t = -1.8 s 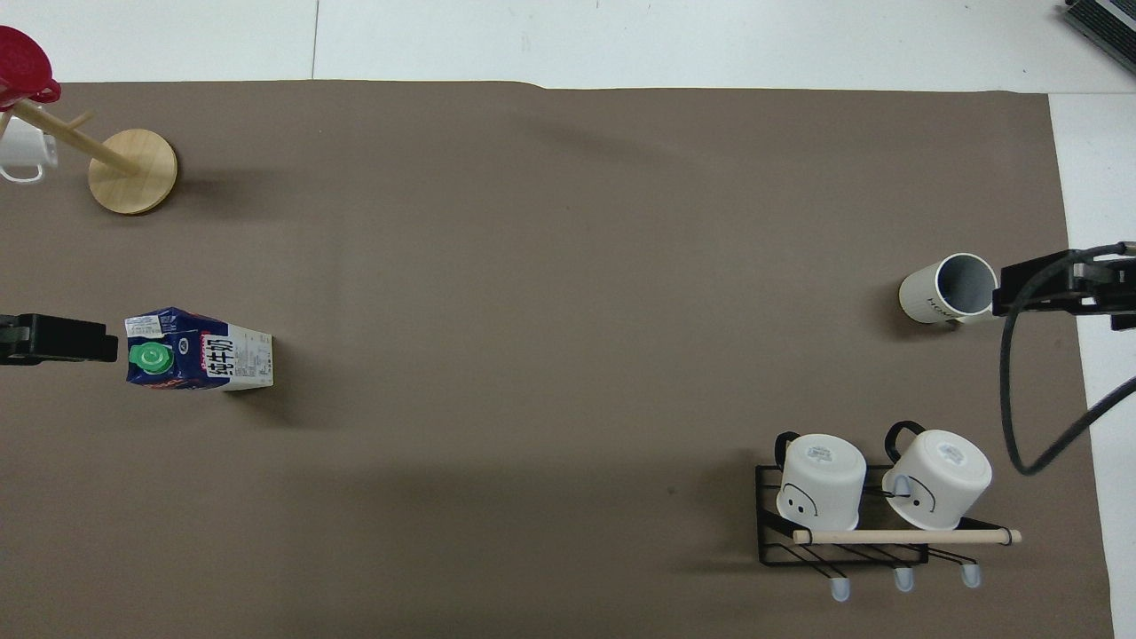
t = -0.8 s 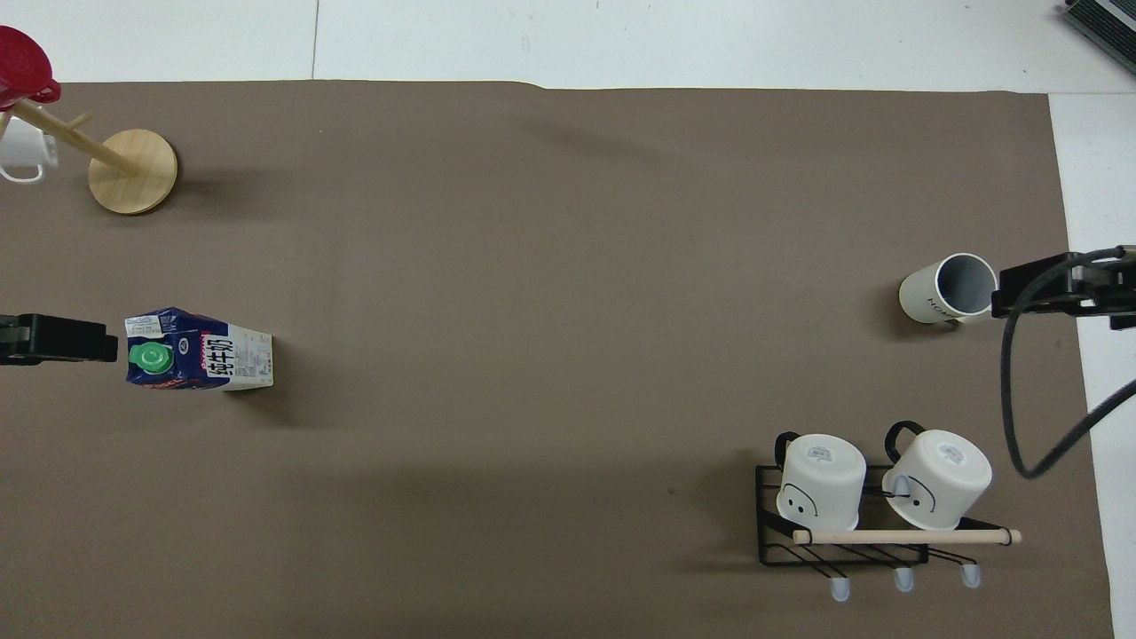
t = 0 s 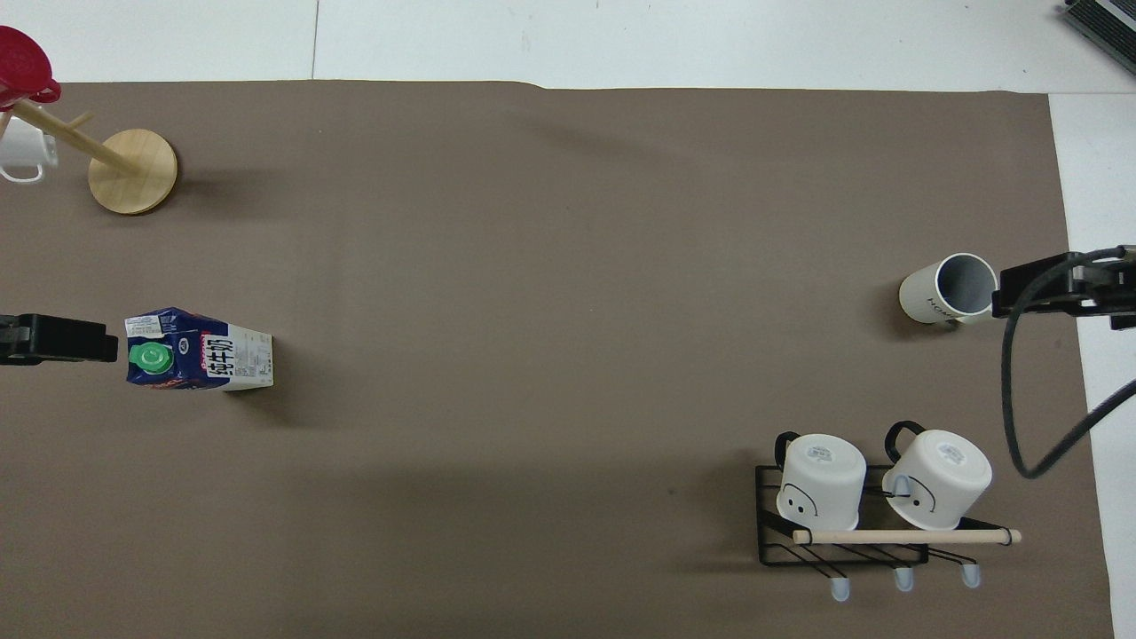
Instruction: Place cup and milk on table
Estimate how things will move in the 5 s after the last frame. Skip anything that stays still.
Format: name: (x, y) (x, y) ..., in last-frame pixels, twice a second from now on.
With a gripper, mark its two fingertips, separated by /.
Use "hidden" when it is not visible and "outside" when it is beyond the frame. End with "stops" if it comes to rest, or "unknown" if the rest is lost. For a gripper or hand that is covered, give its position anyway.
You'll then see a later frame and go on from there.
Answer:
robot's left gripper: (103, 347)/outside (103, 347)/outside (103, 347)/outside (103, 347)/outside (103, 347)/outside (103, 347)/outside (103, 347)/outside (103, 347)/outside (103, 348)/outside (97, 362)/outside (101, 376)/outside
robot's right gripper: (1116, 315)/(1002, 304) (1123, 316)/(1008, 304) (1123, 316)/(1008, 304) (1122, 316)/(1008, 304) (1122, 316)/(1008, 304) (1122, 316)/(1008, 304) (1122, 316)/(1008, 304) (1122, 316)/(1008, 304) (1127, 296)/(1014, 284) (1061, 258)/(966, 253) (989, 255)/(916, 253)

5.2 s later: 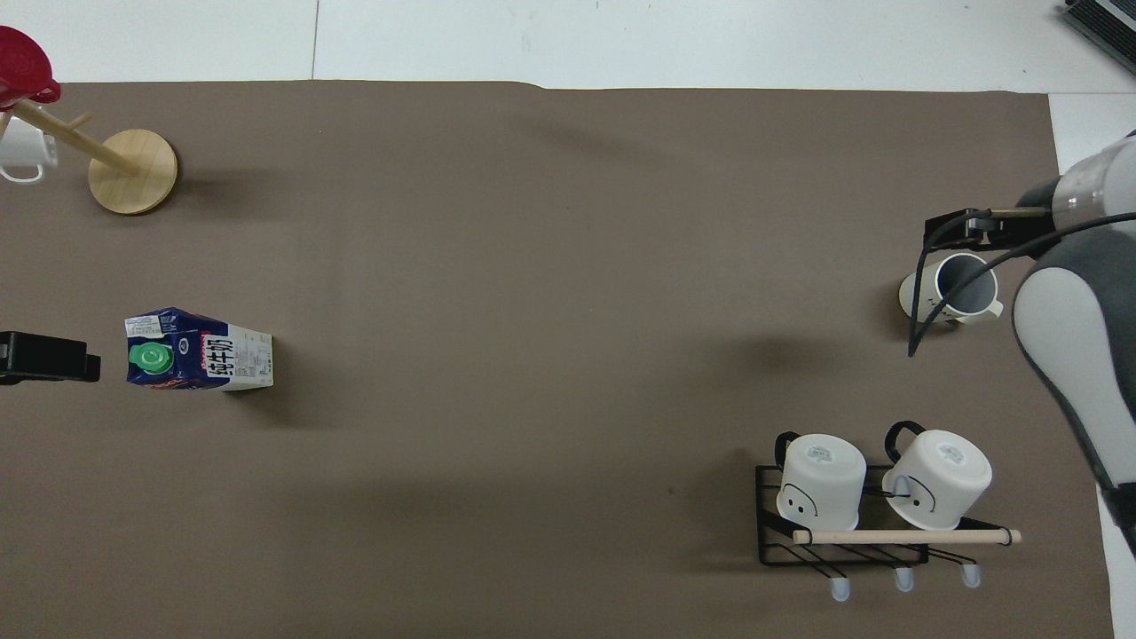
white cup with grey interior: (948, 289) (948, 289) (938, 278) (918, 265) (853, 257) hidden hidden hidden (586, 341) stops
blue milk carton with green cap: (197, 351) (197, 351) (197, 351) (197, 351) (197, 351) (197, 351) (196, 351) (194, 350) (183, 328) (286, 331) (406, 358)
robot's left gripper: (122, 386)/(24, 389) (153, 386)/(63, 387) (172, 378)/(86, 379) (190, 363)/(110, 363) (201, 352)/(125, 352) (196, 352)/(135, 352) (190, 351)/(146, 351) (182, 343)/(141, 344) (178, 320)/(135, 325) (322, 332)/(280, 339) (418, 359)/(377, 364)
robot's right gripper: (974, 270)/(905, 267) (944, 283)/(904, 281) (919, 276)/(916, 275) (873, 251)/(870, 252) (743, 267)/(739, 267) (623, 308)/(620, 308) (574, 333)/(571, 333) (575, 341)/(558, 339) (628, 303)/(560, 292) (795, 267)/(715, 252) (967, 278)/(876, 270)

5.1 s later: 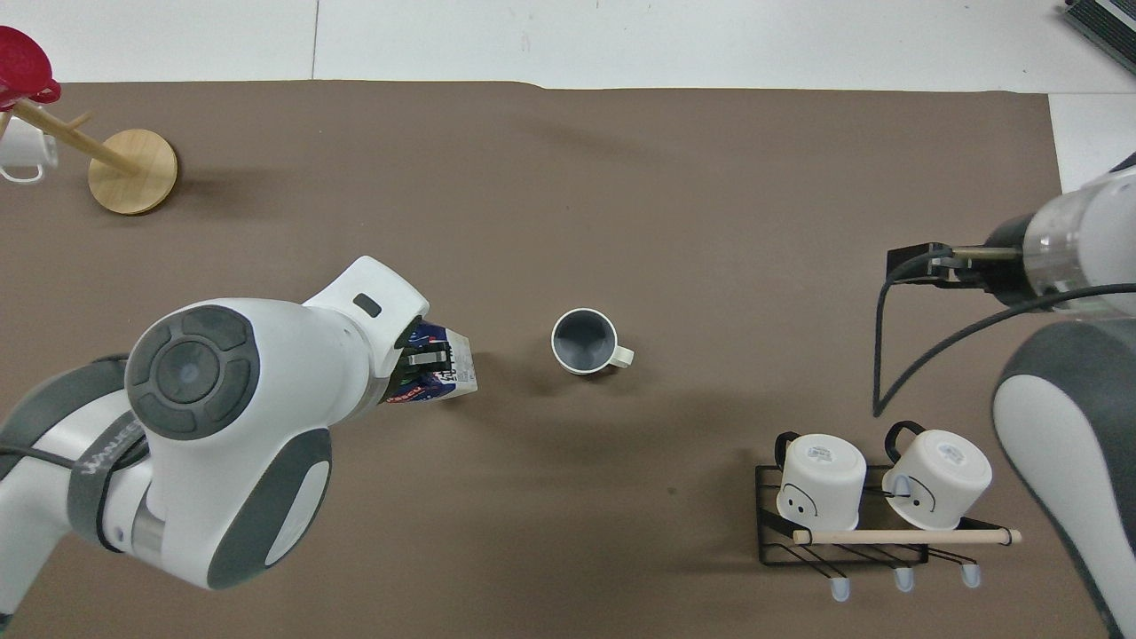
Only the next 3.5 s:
blue milk carton with green cap: (422, 362) (469, 364) stops
robot's left gripper: (424, 358)/(384, 363) (470, 357)/(432, 364) (479, 352)/(422, 363) (444, 326)/(364, 340) (290, 310)/(196, 319) (119, 346)/(6, 353) stops
robot's right gripper: (990, 281)/(899, 274) (1046, 273)/(951, 269) (1053, 256)/(955, 252) stops

